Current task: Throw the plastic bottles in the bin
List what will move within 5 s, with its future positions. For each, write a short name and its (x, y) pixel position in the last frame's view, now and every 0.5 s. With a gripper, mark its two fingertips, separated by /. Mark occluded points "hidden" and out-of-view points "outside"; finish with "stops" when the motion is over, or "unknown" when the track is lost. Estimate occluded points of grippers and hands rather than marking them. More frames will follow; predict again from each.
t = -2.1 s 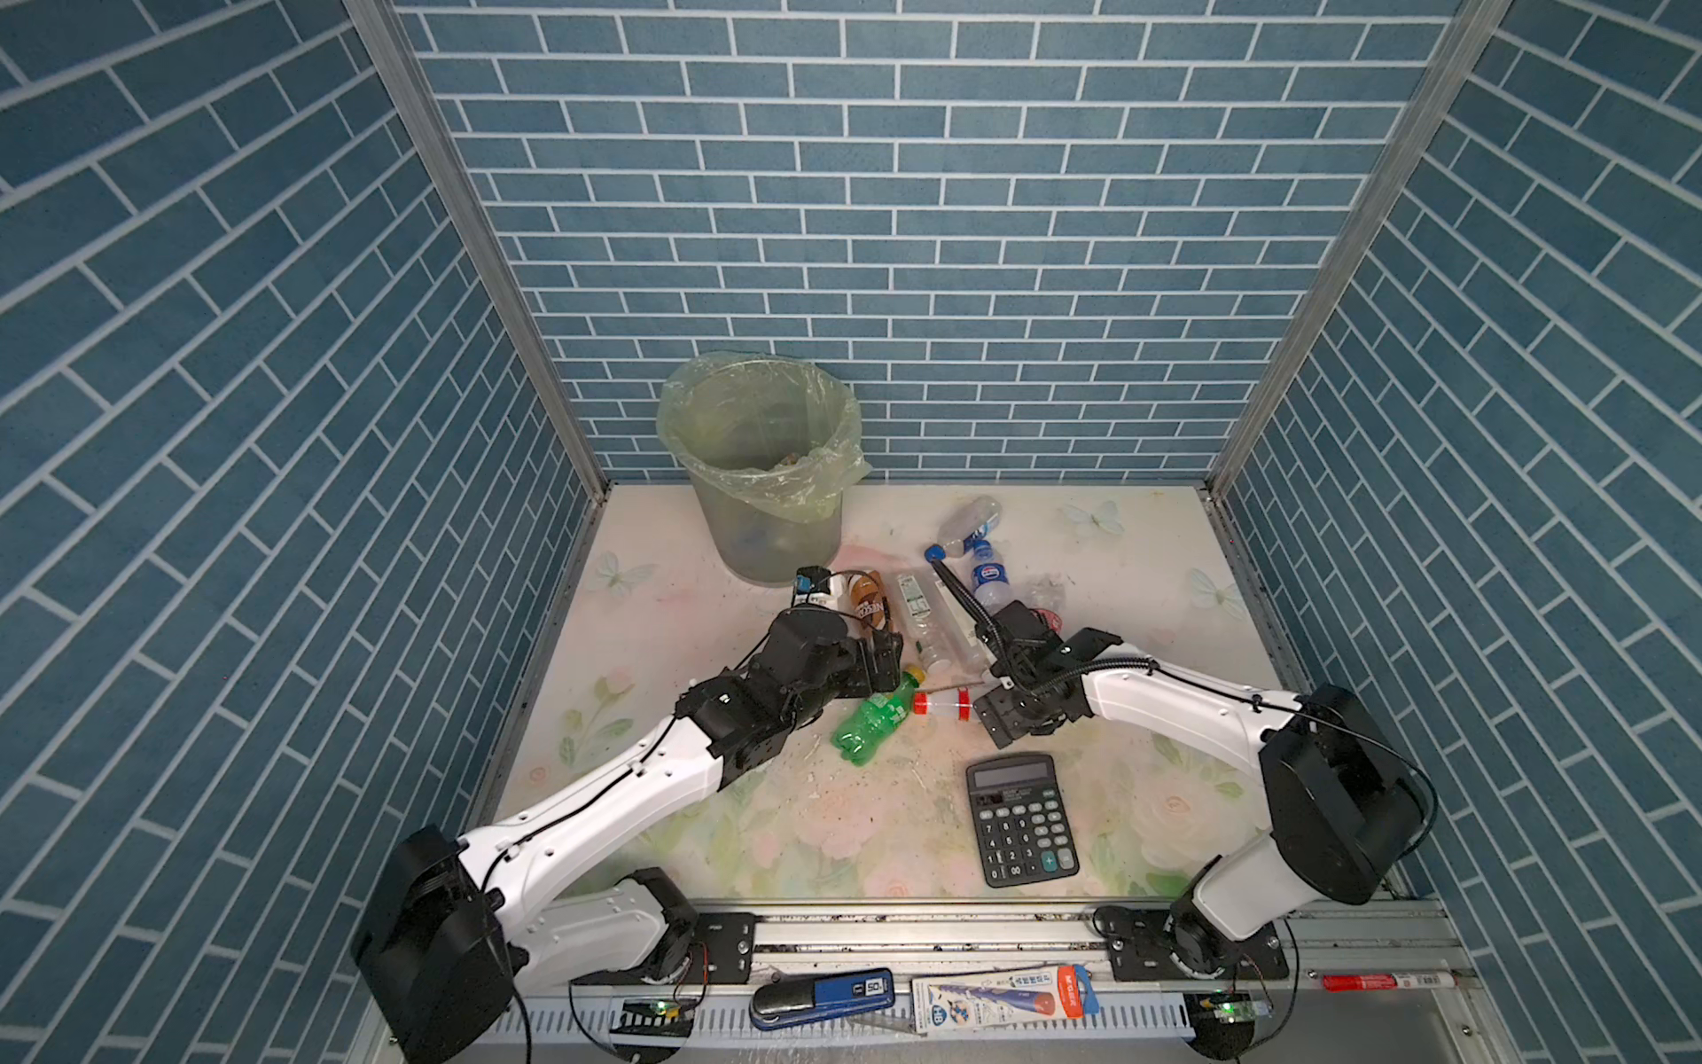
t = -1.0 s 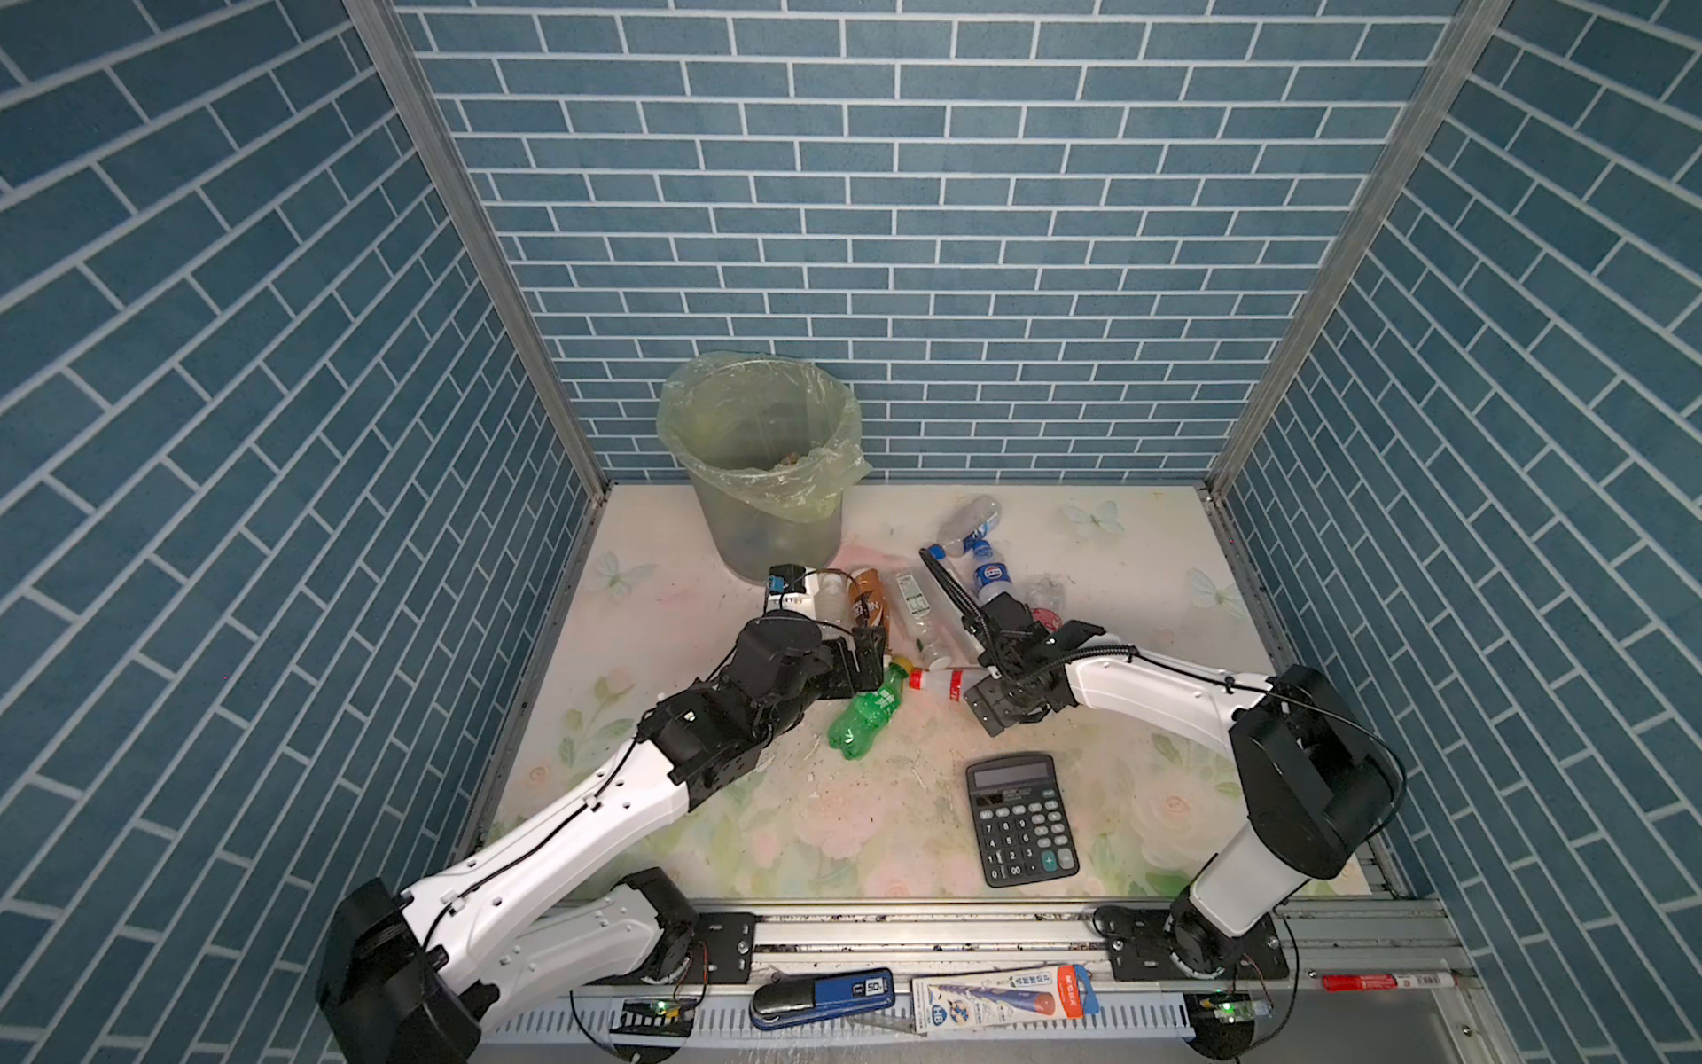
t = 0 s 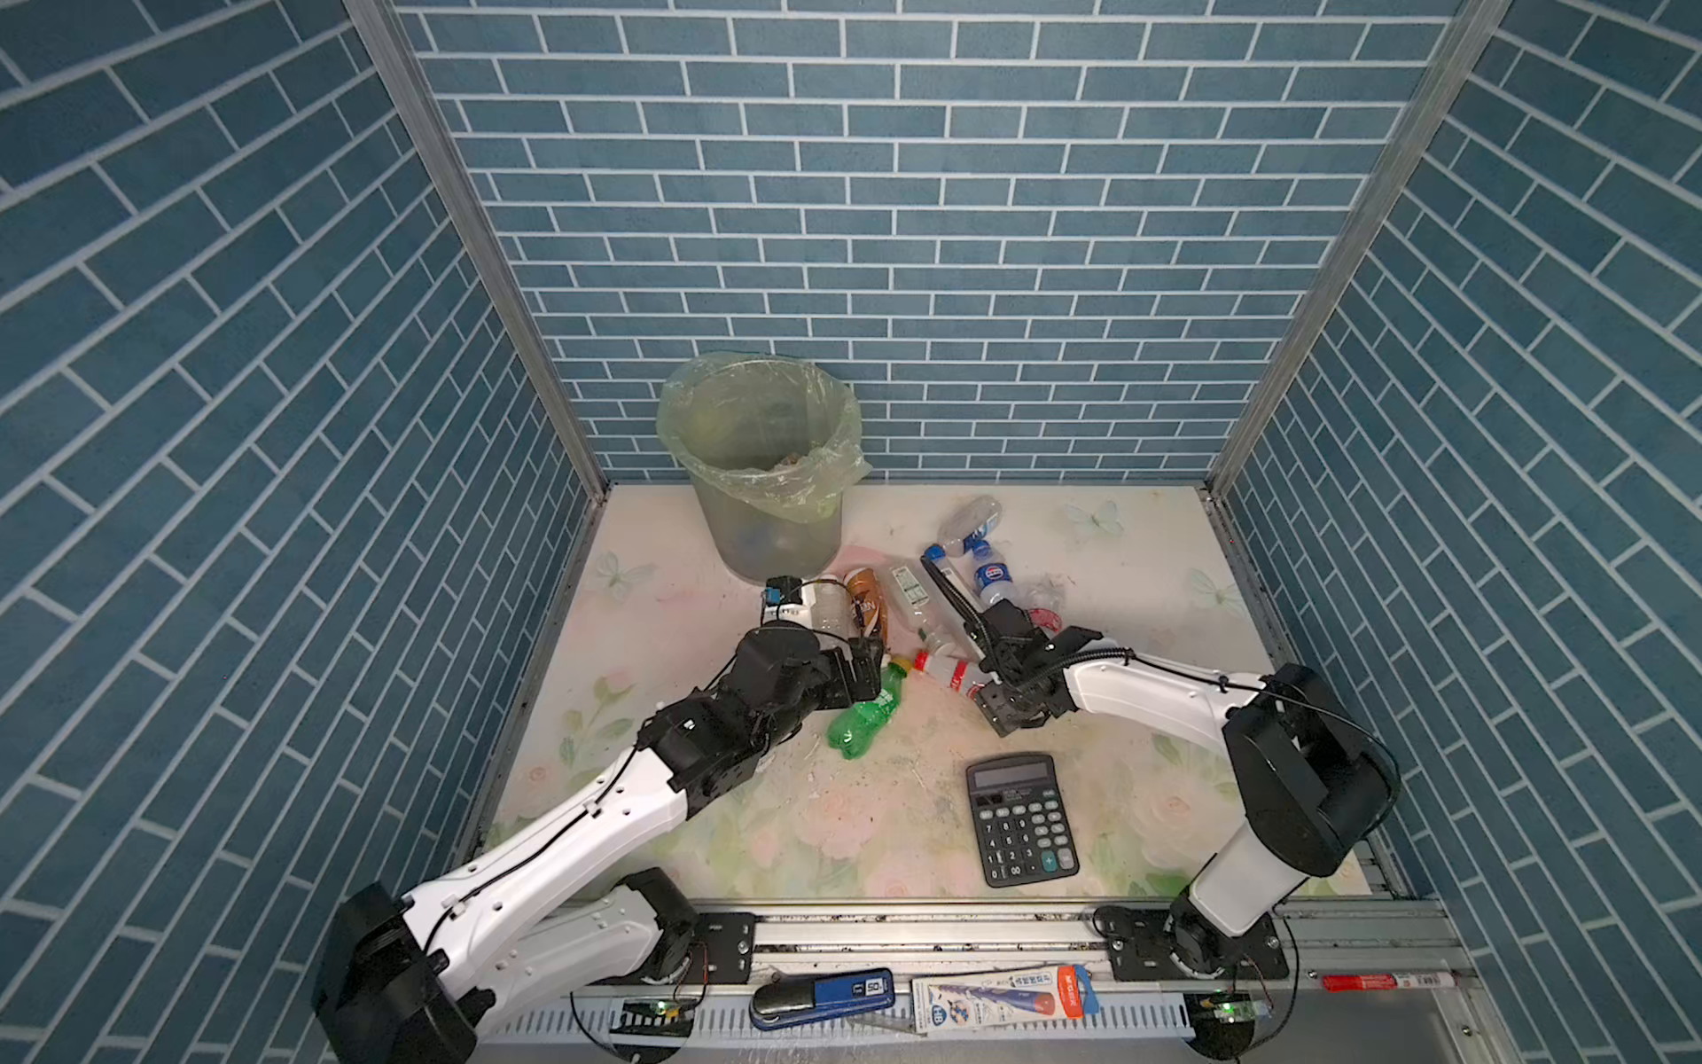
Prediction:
white bottle with red cap: (955, 673) (958, 660) (961, 649) (988, 623) (1107, 584) (1142, 618) (1132, 630) (1120, 630) (1115, 625) (1094, 596) (1074, 568)
clear bottle with red label and yellow cap: (1042, 614) (1052, 619) (1073, 630) (1091, 643) (1098, 648) (1099, 645) (1091, 642) (1075, 637) stops
robot's right gripper: (993, 711)/(1033, 683) (1002, 712)/(1028, 693) (1000, 705)/(1022, 689) (1002, 684)/(1023, 671) (1117, 649)/(1141, 649) (1139, 691)/(1162, 696) (1120, 690)/(1142, 695) (1110, 686)/(1131, 692) (1110, 685)/(1131, 692) (1110, 685)/(1132, 692) (1128, 649)/(1152, 654)

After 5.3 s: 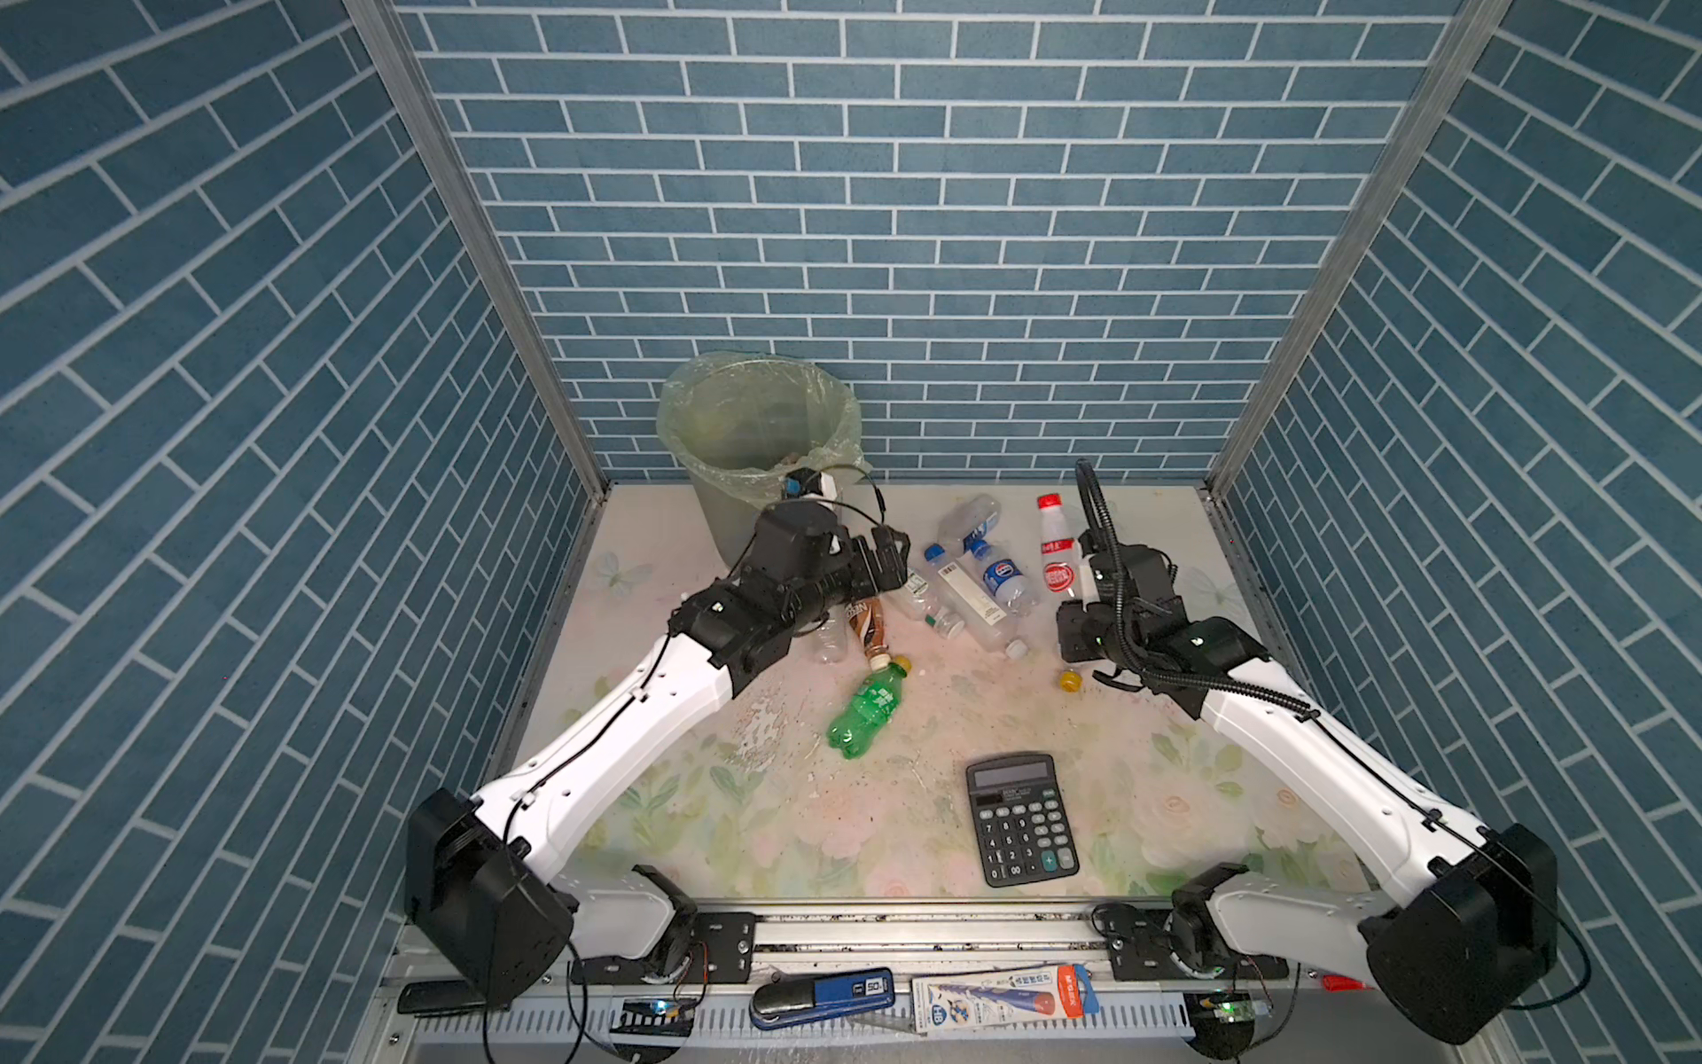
white bottle with red cap: (1061, 551) (941, 542) (911, 543) (899, 543) (842, 463) (783, 393) (764, 418) (784, 429) hidden hidden (811, 444)
robot's left gripper: (842, 557)/(906, 541) (862, 496)/(914, 471) (869, 496)/(908, 479) (875, 481)/(895, 474) (822, 417)/(845, 412) (729, 280)/(761, 280) (691, 261)/(738, 259) (698, 350)/(775, 344) (738, 357)/(815, 351) (848, 430)/(919, 431) (915, 509)/(980, 506)
robot's right gripper: (1061, 617)/(1086, 614) (941, 591)/(963, 580) (916, 582)/(937, 570) (904, 587)/(939, 564) (900, 571)/(959, 532) (876, 512)/(937, 471) (865, 521)/(924, 481) (867, 525)/(926, 484) (925, 504)/(990, 479) (1057, 545)/(1125, 556) (1077, 614)/(1136, 636)

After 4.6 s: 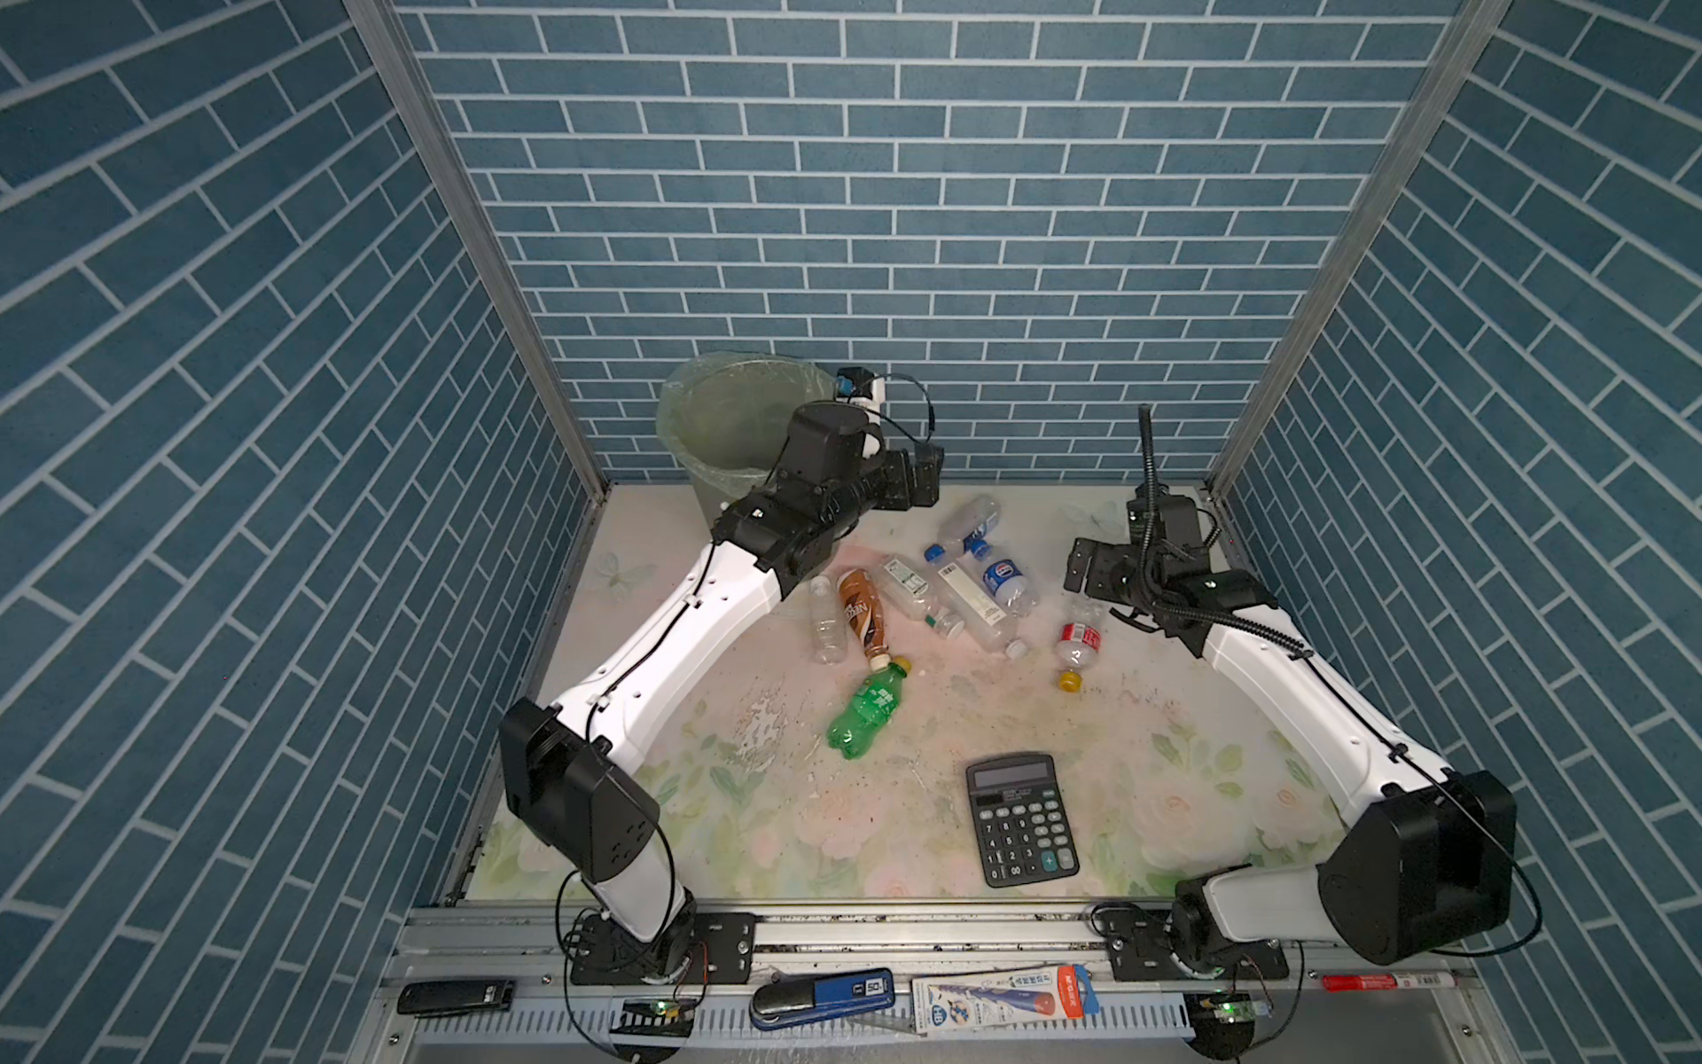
clear bottle with red label and yellow cap: (1077, 641) (1077, 641) (1080, 641) (1081, 632) (1071, 604) (1033, 584) (1003, 577) (988, 582) (979, 585) (971, 587) (945, 584)
robot's left gripper: (871, 452)/(941, 453) (914, 516)/(978, 512) (914, 530)/(977, 525) (914, 537)/(977, 530) (919, 540)/(980, 531) (923, 545)/(979, 529) (935, 542)/(988, 525) (949, 548)/(995, 534) (963, 552)/(993, 543) (961, 551)/(992, 542) (937, 556)/(971, 551)
robot's right gripper: (1070, 559)/(1137, 575) (1071, 618)/(1129, 639) (1058, 638)/(1108, 657) (1064, 646)/(1099, 658) (1061, 614)/(1095, 627) (1004, 593)/(1038, 594) (982, 589)/(1013, 586) (970, 591)/(1000, 586) (960, 597)/(989, 592) (957, 598)/(989, 591) (960, 590)/(1006, 578)

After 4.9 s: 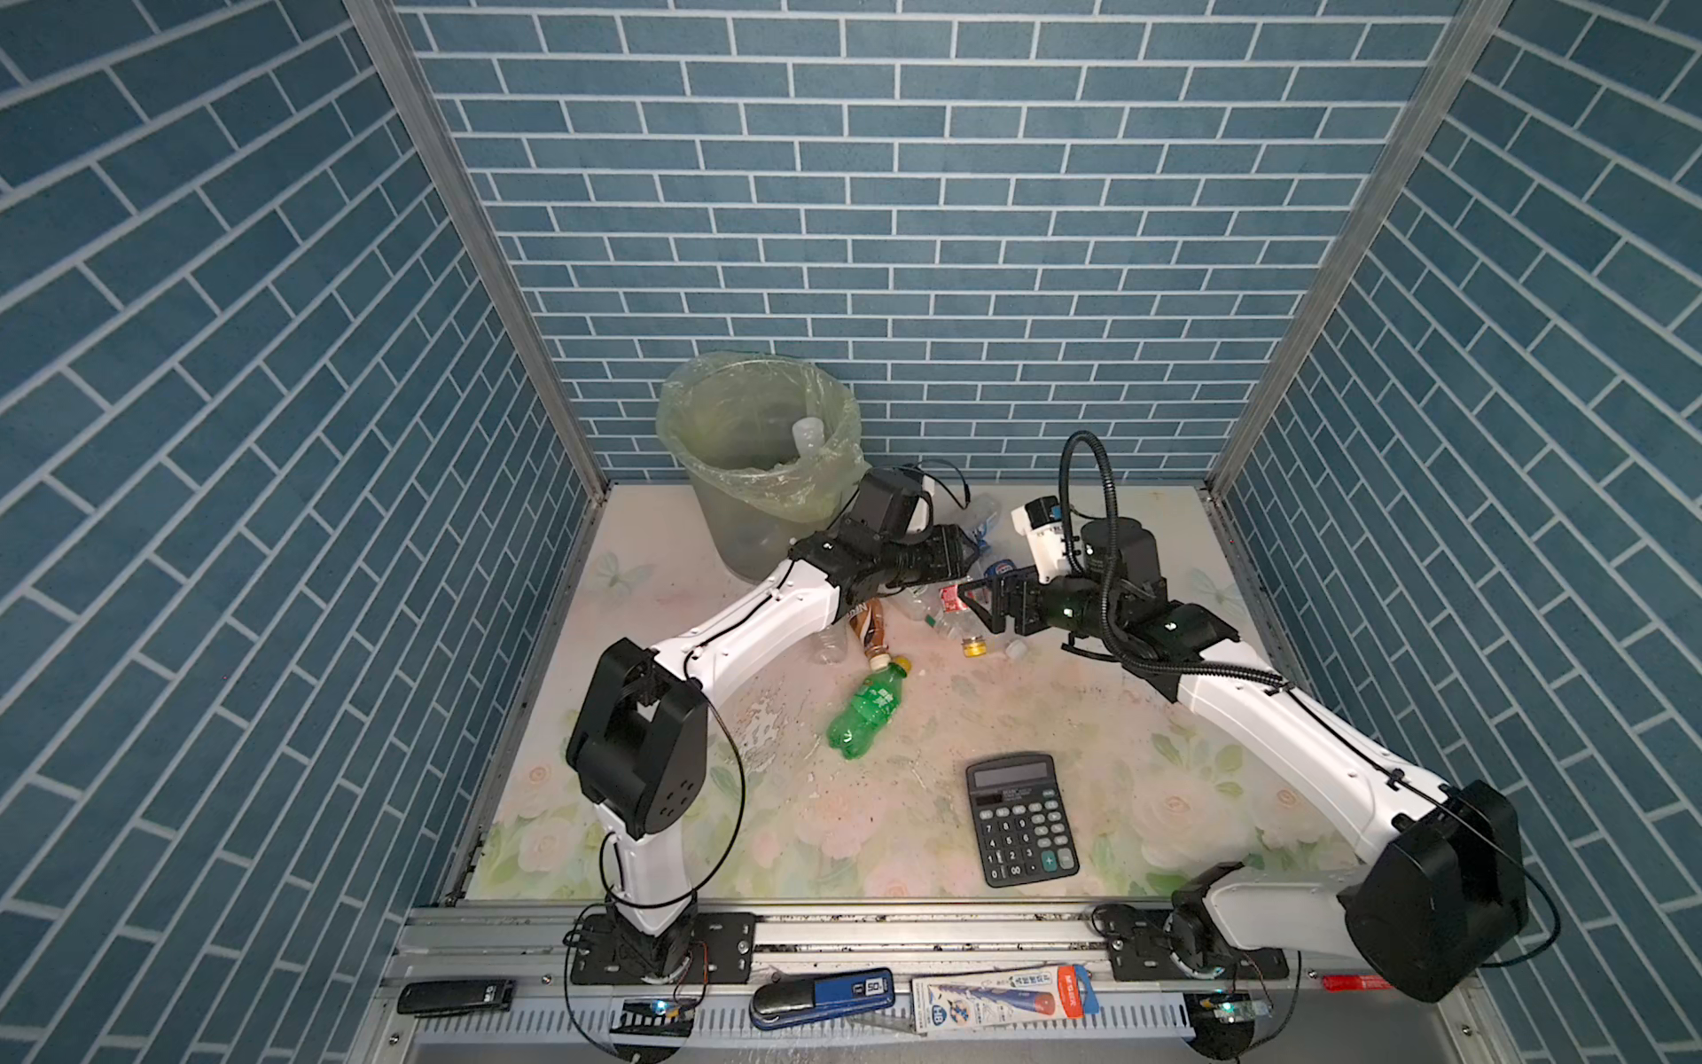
clear bottle with red label and yellow cap: (952, 593) (915, 545) (873, 485) (799, 361) (727, 322) (779, 436) hidden hidden (761, 460) stops
robot's left gripper: (944, 557)/(977, 551) (894, 502)/(932, 499) (844, 440)/(888, 443) (764, 307)/(822, 311) (661, 268)/(717, 264) (684, 372)/(758, 362) (718, 356)/(797, 348) (790, 446)/(866, 443) (844, 563)/(910, 558) (875, 578)/(937, 570) (877, 580)/(939, 572)
robot's right gripper: (959, 591)/(1003, 579) (959, 590)/(1008, 575) (922, 562)/(974, 531) (882, 528)/(935, 484) (873, 533)/(926, 490) (877, 533)/(930, 490) (891, 535)/(947, 494) (967, 539)/(1028, 526) (1008, 576)/(1061, 578) (1003, 578)/(1045, 582) (999, 588)/(1036, 592)

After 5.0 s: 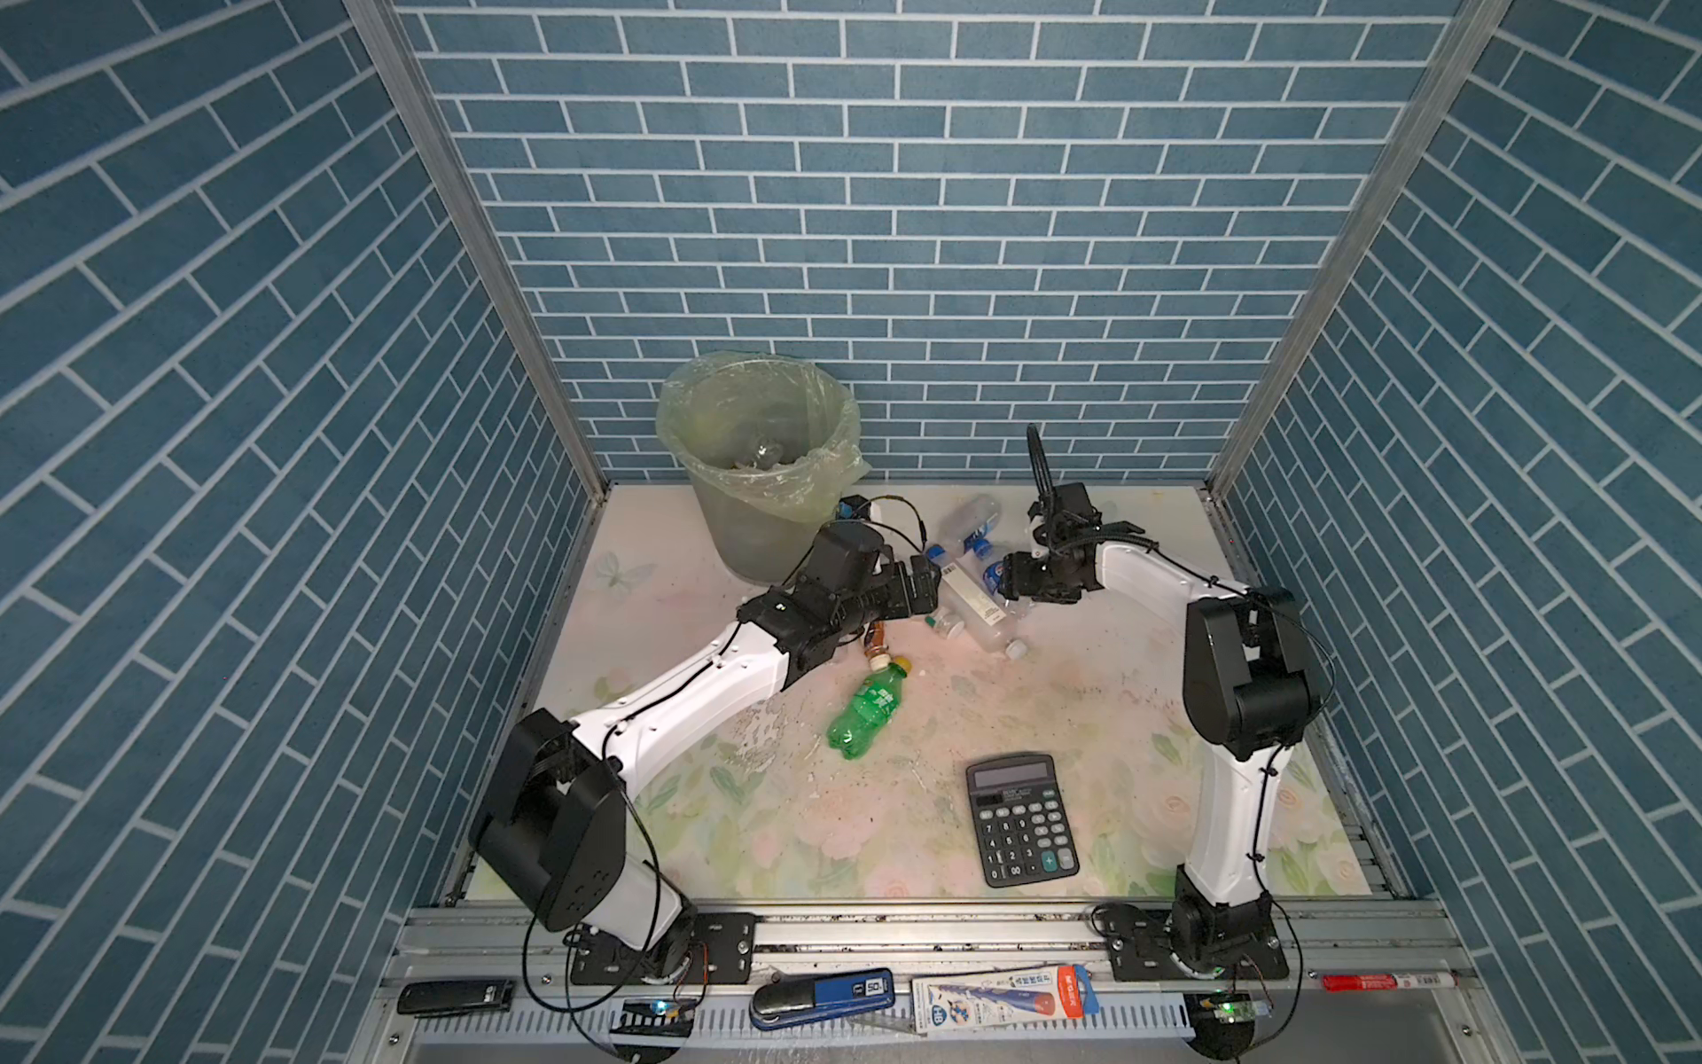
Pepsi bottle with blue label: (1000, 575) (1003, 577) (1003, 577) (1005, 579) (1005, 583) (1008, 577) (1021, 537) (986, 529) (964, 524) (949, 510) (932, 493)
robot's left gripper: (877, 580)/(939, 572) (876, 582)/(937, 574) (867, 570)/(930, 558) (866, 580)/(928, 568) (861, 577)/(924, 566) (861, 581)/(924, 569) (872, 569)/(934, 556) (894, 523)/(948, 499) (899, 492)/(942, 467) (919, 477)/(935, 467) (914, 473)/(931, 465)
robot's right gripper: (999, 588)/(1036, 592) (997, 593)/(1034, 596) (1000, 594)/(1033, 597) (1002, 596)/(1038, 599) (1002, 603)/(1040, 607) (1007, 599)/(1042, 602) (1016, 564)/(1051, 567) (979, 553)/(1014, 550) (960, 552)/(995, 547) (957, 560)/(991, 553) (947, 556)/(996, 545)

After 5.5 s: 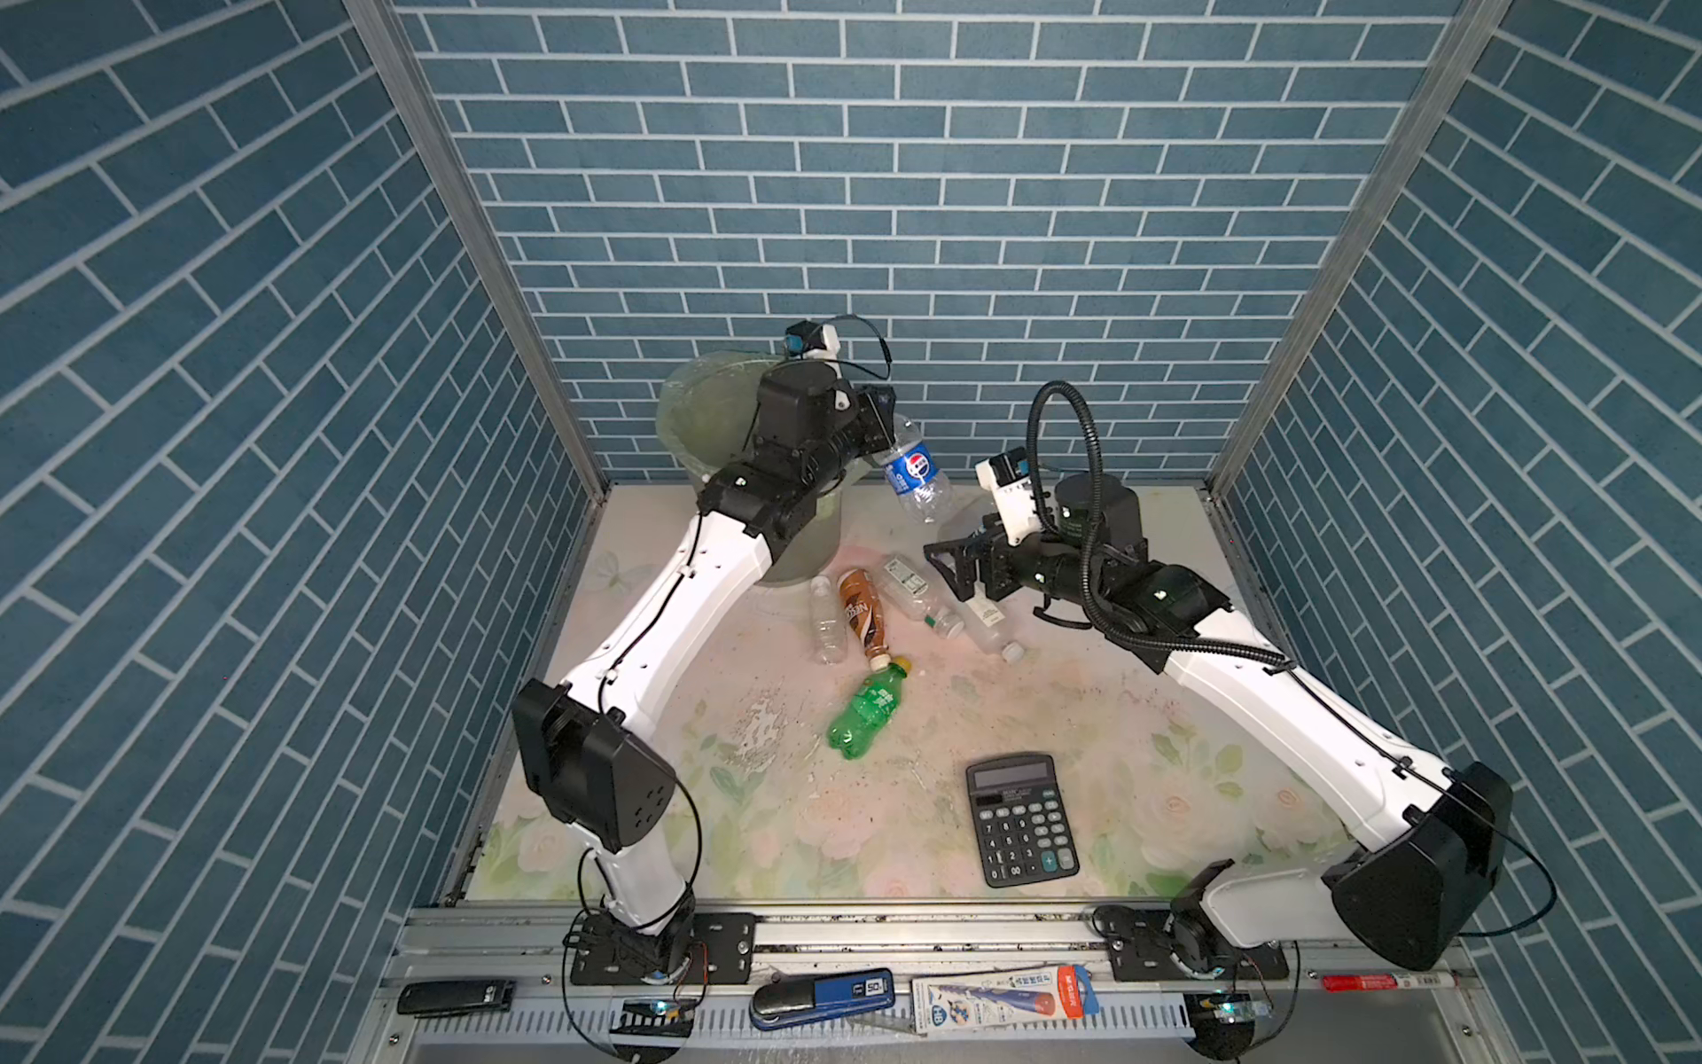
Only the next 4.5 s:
Pepsi bottle with blue label: (915, 476) (824, 380) (729, 325) (774, 423) (776, 455) hidden hidden (776, 455) stops
robot's left gripper: (870, 399)/(891, 393) (768, 282)/(798, 279) (665, 226)/(697, 222) (720, 351)/(792, 342) (707, 326)/(783, 313) (757, 374)/(831, 363) (803, 565)/(870, 563) (829, 680)/(894, 688) (837, 711)/(896, 724) (844, 720)/(885, 729)
robot's right gripper: (927, 550)/(982, 522) (913, 524)/(968, 486) (899, 533)/(954, 497) (897, 535)/(952, 500) (903, 532)/(958, 496) (916, 545)/(974, 515) (948, 585)/(1008, 562) (961, 629)/(1020, 612) (984, 648)/(1043, 636) (987, 654)/(1043, 644)

